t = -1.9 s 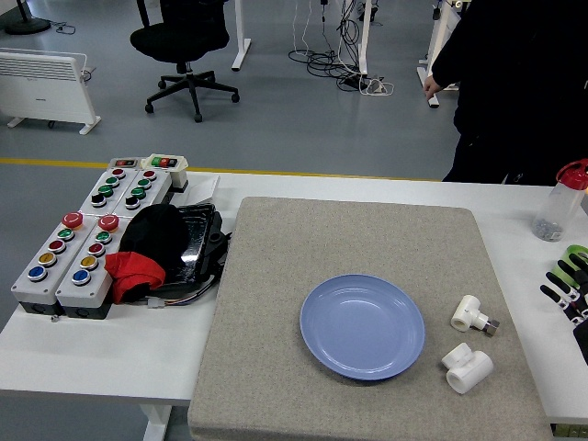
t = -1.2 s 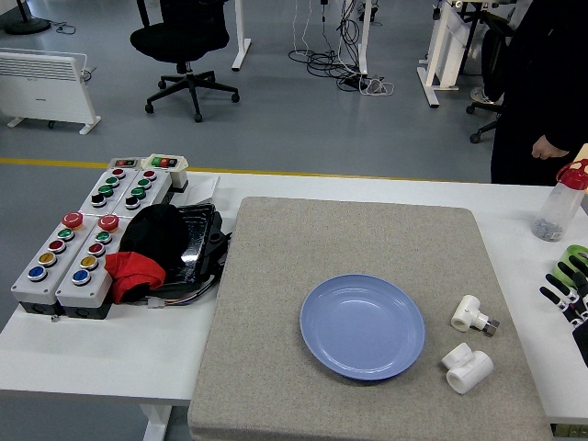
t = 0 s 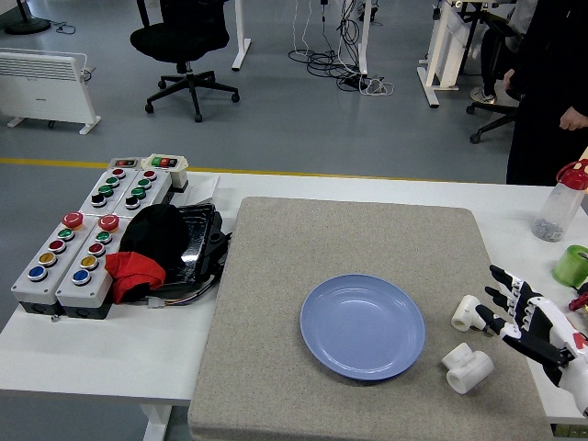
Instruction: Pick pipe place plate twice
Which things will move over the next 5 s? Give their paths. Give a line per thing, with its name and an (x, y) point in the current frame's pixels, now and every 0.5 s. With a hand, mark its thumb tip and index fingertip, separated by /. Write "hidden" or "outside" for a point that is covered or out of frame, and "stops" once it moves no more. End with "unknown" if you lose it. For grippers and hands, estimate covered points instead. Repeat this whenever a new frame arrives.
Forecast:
white plastic tee pipe fitting: (468, 368) (468, 368) (468, 368) (467, 367) (459, 340) (419, 307) (349, 308) (345, 319) stops
five-fingered robot hand: (477, 308)/(491, 267) (457, 393)/(453, 323) (457, 397)/(454, 328) (457, 394)/(455, 335) (449, 367)/(450, 310) (410, 334)/(409, 277) (346, 336)/(334, 281) (342, 342)/(328, 283) (375, 316)/(373, 250) (445, 322)/(450, 265) (458, 334)/(461, 288)
human hand on the left: (507, 88)/(504, 86) (504, 85)/(502, 83) (510, 91)/(507, 89) (521, 112)/(517, 109) (544, 123)/(539, 120) (538, 118)/(536, 116) (548, 124)/(543, 121) (539, 123)/(535, 121) (543, 119)/(539, 116) (532, 115)/(528, 112) (523, 115)/(519, 112)
human hand on the right: (561, 121)/(564, 128) (564, 125)/(568, 131) (580, 141)/(583, 147) outside outside outside outside outside outside outside outside

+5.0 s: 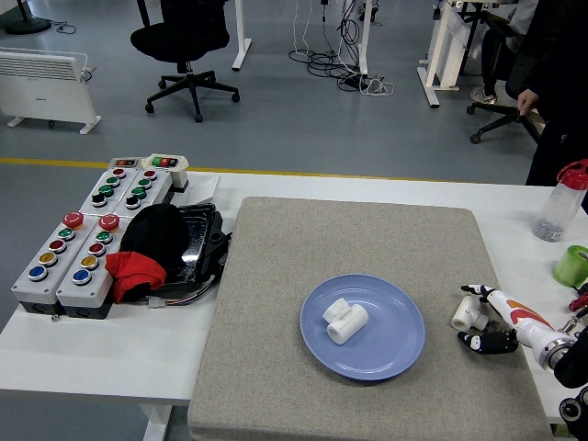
white pipe valve with metal cap: (473, 315) (473, 310) (458, 289) (402, 311) (380, 327) stops
five-fingered robot hand: (458, 334)/(461, 288) (459, 325)/(458, 290) (442, 303)/(438, 268) (391, 330)/(381, 294) (371, 344)/(366, 291) (396, 294)/(415, 237) (500, 270)/(489, 238) (578, 270)/(539, 255) (585, 287)/(545, 269) stops
human hand on the left: (523, 115)/(519, 112) (526, 114)/(523, 111) (586, 37)/(582, 49) outside outside outside outside (573, 51)/(578, 78) (563, 71)/(573, 98) (516, 86)/(533, 112) (426, 182)/(423, 197)
human hand on the right: outside outside outside outside outside outside outside (559, 39)/(559, 60) (547, 62)/(550, 81) (498, 77)/(503, 95) (522, 138)/(516, 138)

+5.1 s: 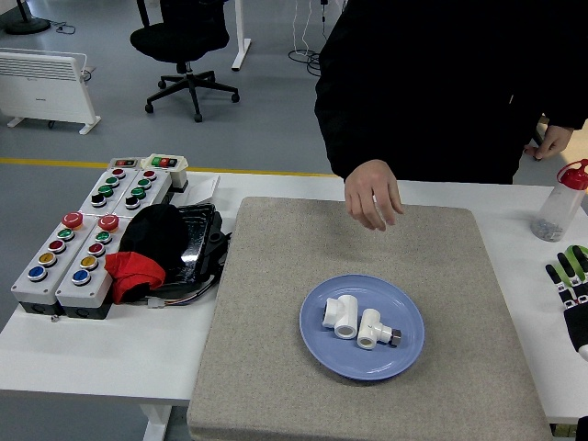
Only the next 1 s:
five-fingered robot hand: (586, 287)/(547, 266) (586, 281)/(565, 254) (586, 283)/(572, 255)
human hand on the left: (401, 212)/(392, 224) (385, 299)/(366, 341) (378, 308)/(360, 335)

